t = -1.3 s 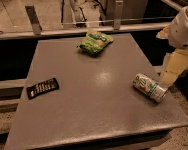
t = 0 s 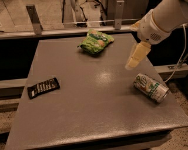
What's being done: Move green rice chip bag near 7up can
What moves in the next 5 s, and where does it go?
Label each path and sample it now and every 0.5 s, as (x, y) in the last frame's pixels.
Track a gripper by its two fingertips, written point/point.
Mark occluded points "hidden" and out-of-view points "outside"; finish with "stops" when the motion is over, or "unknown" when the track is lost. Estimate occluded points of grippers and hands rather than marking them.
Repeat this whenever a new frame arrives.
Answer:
green rice chip bag: (95, 42) (95, 42) (95, 42) (95, 42) (95, 42) (96, 41) (97, 39) (102, 38) (112, 42) (122, 49) (127, 55)
robot gripper: (128, 68)/(131, 28) (111, 62)/(117, 27) (96, 57)/(106, 27) (84, 56)/(97, 29) (81, 55)/(95, 31) (86, 51)/(95, 36) (90, 44)/(95, 36) (96, 39)/(99, 35) (107, 42)/(109, 38) (114, 48)/(117, 44) (118, 54)/(121, 50)

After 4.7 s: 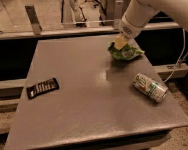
green rice chip bag: (125, 51) (128, 57) (129, 61) (129, 65) (127, 67) (124, 68) (121, 69) stops
robot gripper: (117, 50)/(119, 46) (119, 56)/(121, 51) (119, 61)/(122, 56) (119, 65)/(121, 60) (115, 68)/(120, 60) (110, 72)/(118, 59) (104, 75)/(115, 58) (103, 78)/(119, 46) (109, 76)/(125, 44) (118, 62)/(134, 36) (125, 55)/(131, 35)

